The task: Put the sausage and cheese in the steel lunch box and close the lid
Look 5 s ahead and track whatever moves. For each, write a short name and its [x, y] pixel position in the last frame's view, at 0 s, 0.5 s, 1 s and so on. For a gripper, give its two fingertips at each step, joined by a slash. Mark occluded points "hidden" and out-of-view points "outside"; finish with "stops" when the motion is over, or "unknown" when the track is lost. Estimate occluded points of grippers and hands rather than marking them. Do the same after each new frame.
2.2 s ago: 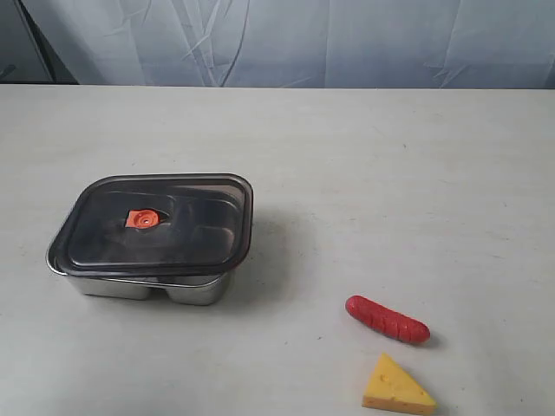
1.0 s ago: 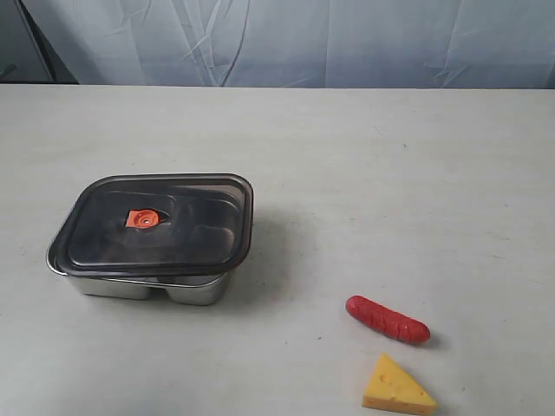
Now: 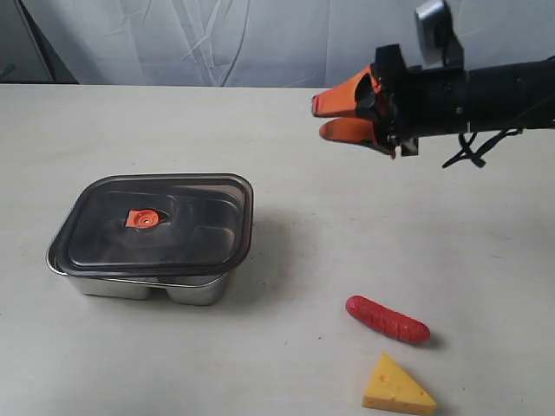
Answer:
translucent lid with orange valve: [154, 224] [154, 224] [154, 224] [154, 224] [154, 224] [153, 225] [151, 224] [152, 201] [170, 120] [322, 59] [352, 136]
robot's right gripper: [312, 105]/[326, 130] [263, 165]/[284, 185] [247, 179]/[268, 198] [234, 185]/[255, 202] [229, 190]/[249, 205] [235, 192]/[243, 198] [230, 191]/[237, 197] [226, 157]/[231, 162] [256, 70]/[261, 76] [368, 5]/[377, 2] [321, 126]/[326, 116]

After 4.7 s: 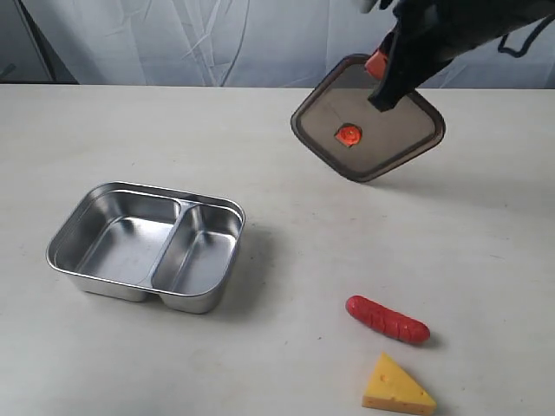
translucent lid with orange valve: [368, 119] [341, 148] [343, 162] [348, 188] [349, 195] stops
red sausage: [388, 320] [388, 320] [388, 320] [388, 320] [388, 320] [388, 320] [388, 320] [388, 320] [283, 266] [178, 211] [133, 215]
robot's right gripper: [368, 72]/[375, 62] [324, 137]/[328, 125] [326, 159]/[331, 148] [304, 224]/[304, 224] [326, 209]/[326, 209] [378, 299]/[383, 290] [360, 306]/[378, 279] [368, 339]/[385, 313] [341, 299]/[358, 280] [144, 207]/[165, 187] [106, 209]/[136, 186]

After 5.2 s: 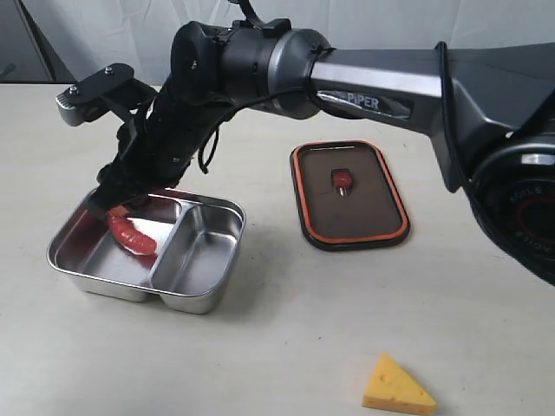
yellow cheese wedge: [396, 388] [396, 388] [396, 388] [396, 388] [396, 388] [396, 388] [396, 388] [396, 387] [385, 369] [313, 286] [226, 202]
robot's right gripper: [109, 210]/[139, 184] [172, 221]/[197, 186] [328, 291]/[352, 252] [396, 381]/[416, 337] [391, 384]/[412, 339] [382, 376]/[405, 334] [393, 402]/[417, 341] outside/[407, 360] [379, 411]/[397, 374] [289, 283]/[315, 254] [195, 212]/[223, 193]

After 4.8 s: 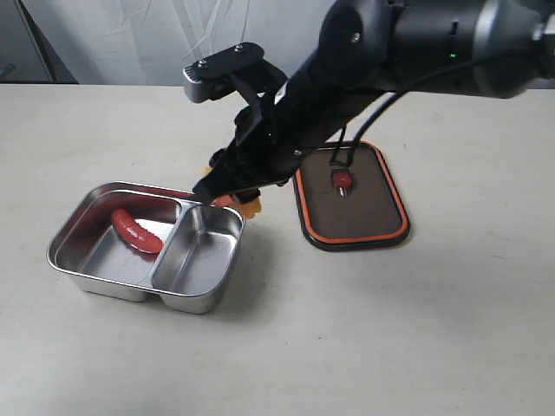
translucent lid with orange valve: [349, 195] [349, 195] [349, 195] [349, 195] [349, 195] [350, 195] [351, 197] [352, 198] [351, 183] [360, 203] [359, 207]
yellow cheese wedge: [233, 190] [216, 220] [211, 248] [207, 265] stops
robot's right gripper: [212, 200]/[241, 179] [192, 230]/[219, 211] [182, 228]/[220, 204] [293, 154]/[336, 141] [387, 165]/[430, 160] [383, 204]/[425, 198] [391, 214]/[415, 210] [402, 212]/[404, 211] [398, 185]/[400, 185] [410, 209]/[412, 209] [408, 223]/[415, 222]

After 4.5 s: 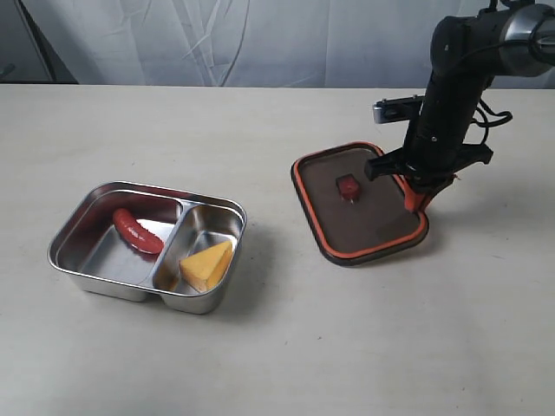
translucent lid with orange valve: [360, 203] [359, 207] [358, 211] [354, 207] [349, 198] [347, 142] [344, 131] [305, 155] [242, 180] [191, 198] [159, 206]
robot's left gripper: outside outside outside outside outside outside outside outside outside [34, 184]/[38, 147] [62, 184]/[69, 158]
robot's right gripper: [410, 209]/[412, 209] [408, 223]/[415, 222] [401, 225]/[422, 221] [402, 231]/[419, 227] [403, 223]/[411, 222] [396, 158]/[405, 157] [403, 156]/[413, 155] [372, 169]/[382, 166] [334, 184]/[342, 179] [278, 208]/[286, 201] [246, 224]/[254, 216]

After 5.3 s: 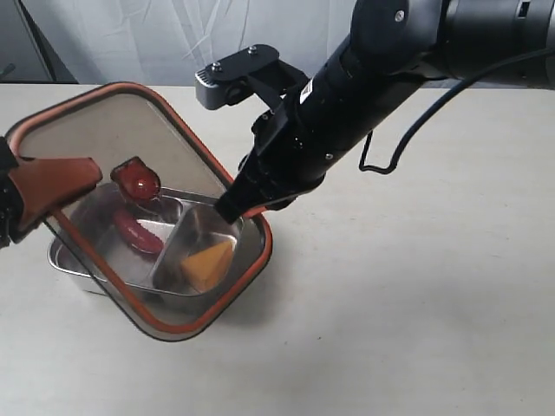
translucent lid with orange valve: [139, 211] [57, 136] [47, 98] [120, 122] [132, 122] [103, 75] [99, 86] [111, 137] [122, 180] [125, 193] [131, 206]
robot's left gripper: [57, 151]/[60, 141] outside outside [84, 65]/[94, 81] [110, 115]/[115, 130] [62, 15]/[63, 33] [39, 8]/[48, 26] [82, 114]/[90, 128] [138, 166]/[141, 179] [155, 181]/[157, 192] [152, 190]/[156, 202]
robot's right gripper: [240, 210]/[248, 203] [269, 104]/[308, 81] [327, 73]/[370, 57] [334, 82]/[376, 64] [346, 79]/[388, 60] stops

